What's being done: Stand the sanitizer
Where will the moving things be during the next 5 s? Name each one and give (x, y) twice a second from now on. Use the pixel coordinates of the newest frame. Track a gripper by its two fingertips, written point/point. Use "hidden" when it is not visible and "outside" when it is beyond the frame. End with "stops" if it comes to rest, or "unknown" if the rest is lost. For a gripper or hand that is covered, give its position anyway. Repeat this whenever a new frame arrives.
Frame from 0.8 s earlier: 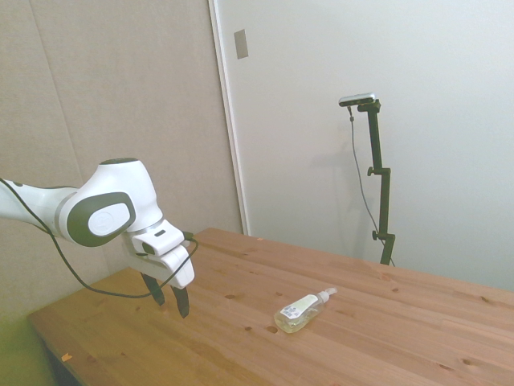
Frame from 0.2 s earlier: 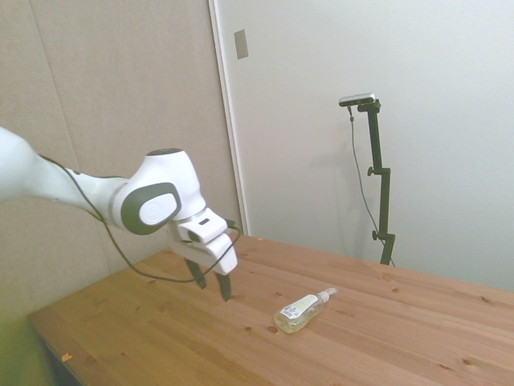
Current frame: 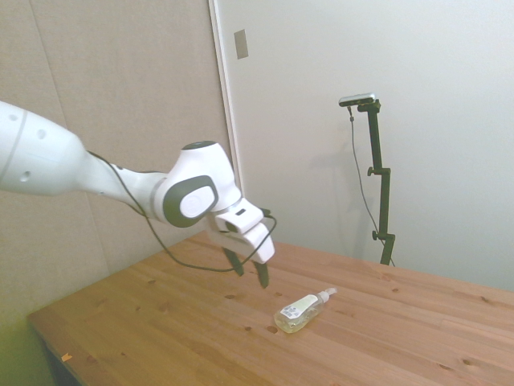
clear sanitizer pump bottle: (303, 311) (303, 311) (303, 311) (303, 311) (304, 311) (305, 312) (302, 310) (288, 290) (281, 274) (280, 262) (278, 262)
gripper: (266, 284)/(244, 272) (316, 278)/(296, 267) (332, 294)/(312, 281) (338, 302)/(318, 288) (342, 304)/(321, 291) (339, 303)/(331, 297) (333, 297)/(330, 295) (314, 264)/(312, 263) (295, 244)/(293, 243) (287, 234)/(285, 233) (279, 235)/(277, 234)

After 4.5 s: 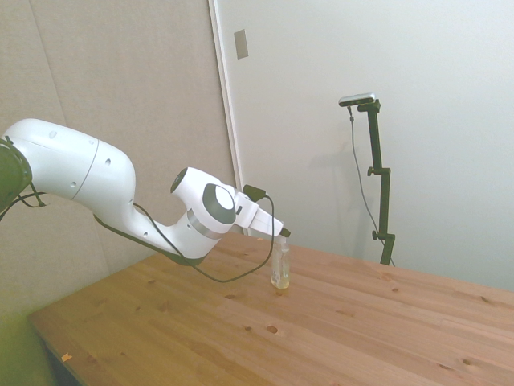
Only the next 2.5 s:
gripper: (287, 234)/(285, 233) (279, 235)/(277, 234) (277, 239)/(274, 238) (277, 251)/(268, 244) (264, 268)/(249, 258) (244, 279)/(227, 269)

